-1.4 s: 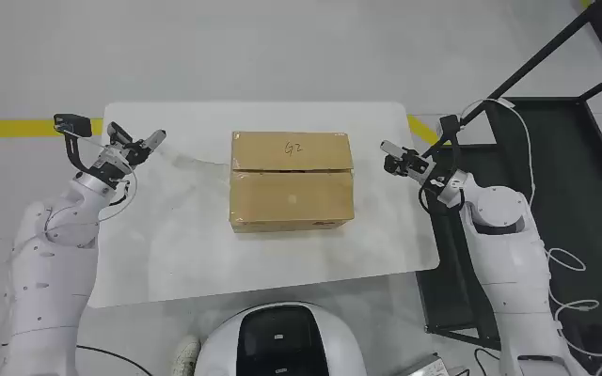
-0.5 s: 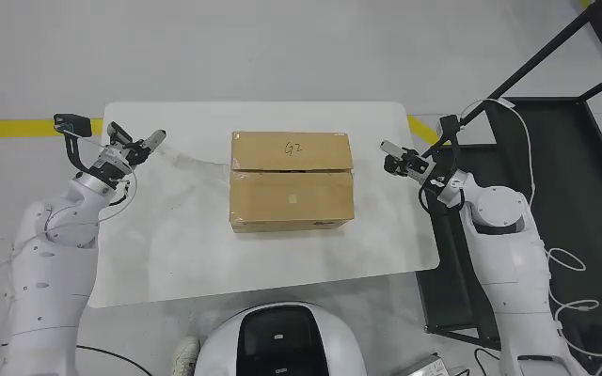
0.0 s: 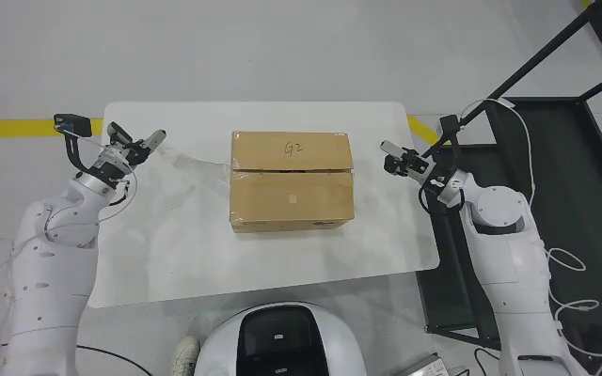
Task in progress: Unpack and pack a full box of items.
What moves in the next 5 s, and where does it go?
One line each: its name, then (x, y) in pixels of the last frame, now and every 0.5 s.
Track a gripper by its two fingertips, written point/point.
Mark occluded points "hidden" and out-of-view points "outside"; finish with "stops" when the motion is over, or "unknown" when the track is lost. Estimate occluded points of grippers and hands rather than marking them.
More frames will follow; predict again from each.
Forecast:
robot's right gripper: (383, 143)/(385, 156) (383, 143)/(385, 156) (378, 162)/(369, 175) (368, 186)/(361, 189) (360, 190)/(355, 192) (353, 186)/(350, 189) (352, 174)/(343, 182) (371, 171)/(346, 183) (359, 231)/(336, 238) (334, 271)/(330, 271) (330, 261)/(333, 254)

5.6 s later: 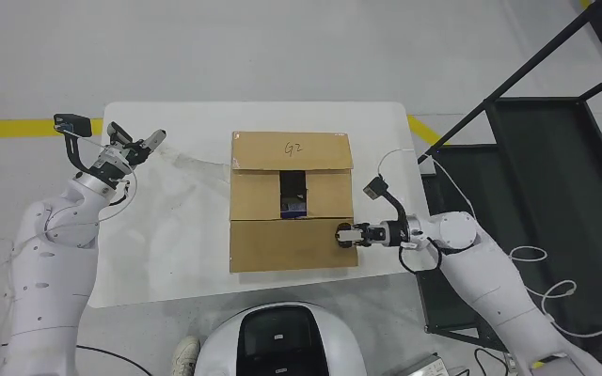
robot's left gripper: (127, 125)/(166, 134) (161, 125)/(191, 145) (211, 139)/(219, 167) (217, 137)/(221, 165) (251, 170)/(244, 186) (252, 189)/(251, 194) (246, 153)/(243, 146) (250, 128)/(251, 112) (249, 117)/(244, 93) (246, 118)/(255, 95) (244, 103)/(244, 78)
robot's right gripper: (340, 236)/(334, 235) (379, 182)/(364, 193) (394, 176)/(378, 189) stops

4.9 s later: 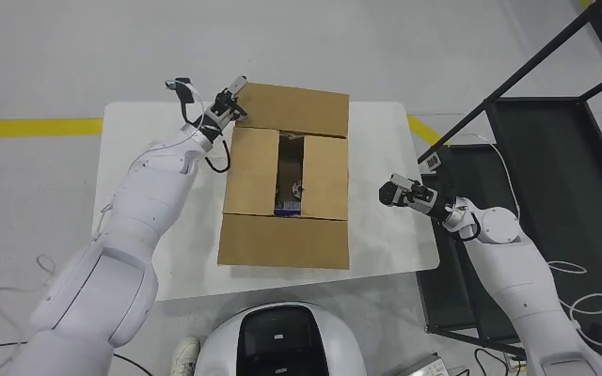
robot's left gripper: (242, 104)/(244, 77) (247, 105)/(249, 85) (247, 105)/(249, 85) (249, 108)/(264, 88) (238, 111)/(256, 91) (241, 113)/(246, 87) (241, 108)/(254, 83) (237, 117)/(251, 93) (234, 111)/(243, 86) (224, 97)/(212, 74) (221, 128)/(195, 108)
robot's right gripper: (394, 176)/(378, 189) (394, 176)/(378, 189) (394, 176)/(378, 189) (394, 176)/(378, 189) (394, 176)/(378, 189) (394, 176)/(378, 189) (394, 176)/(378, 189) (394, 176)/(378, 189) (394, 176)/(378, 189) (387, 176)/(374, 189) (337, 180)/(334, 192)

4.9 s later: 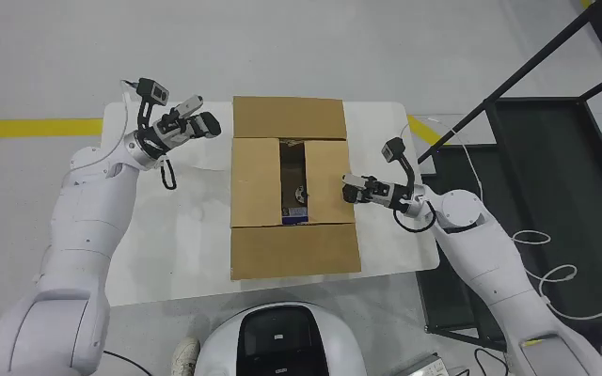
robot's left gripper: (221, 119)/(198, 98) (229, 156)/(216, 147) (228, 154)/(216, 146) (223, 167)/(224, 167) (199, 143)/(182, 132) (186, 120)/(153, 107) (212, 171)/(209, 152) (224, 176)/(225, 160) (225, 135)/(216, 121) (281, 149)/(281, 133) (287, 150)/(291, 138)
robot's right gripper: (345, 177)/(342, 188) (322, 182)/(321, 197) (321, 182)/(321, 197) (278, 195)/(288, 209) (245, 195)/(250, 204) (190, 237)/(207, 236) (212, 198)/(223, 196) (270, 179)/(279, 178) (313, 178)/(320, 184) (363, 167)/(354, 182) (363, 167)/(354, 182)

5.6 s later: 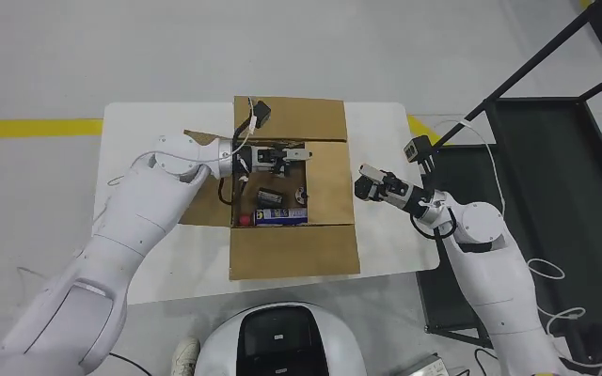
robot's left gripper: (295, 165)/(310, 154) (301, 183)/(324, 174) (310, 158)/(324, 142) (312, 174)/(333, 163) (298, 168)/(320, 156) (318, 159)/(334, 141) (343, 151)/(353, 126) (355, 171)/(367, 151) (322, 149)/(334, 135) (272, 143)/(281, 136) (215, 165)/(234, 154)
robot's right gripper: (364, 166)/(354, 182) (364, 168)/(355, 186) (353, 189)/(341, 204) (356, 203)/(342, 217) (354, 205)/(341, 219) (353, 209)/(341, 223) (339, 228)/(335, 243) (358, 196)/(351, 213) (382, 178)/(383, 193) (368, 188)/(381, 201) (359, 189)/(373, 200)

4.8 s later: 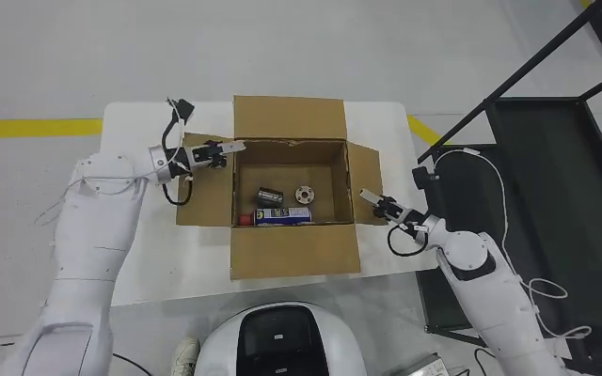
robot's left gripper: (230, 154)/(245, 144) (212, 171)/(231, 158) (214, 175)/(226, 157) (192, 146)/(189, 129) (191, 151)/(186, 139) stops
robot's right gripper: (361, 191)/(375, 203) (358, 187)/(372, 198) (355, 180)/(365, 193) (320, 174)/(337, 172) (291, 188)/(315, 178) stops

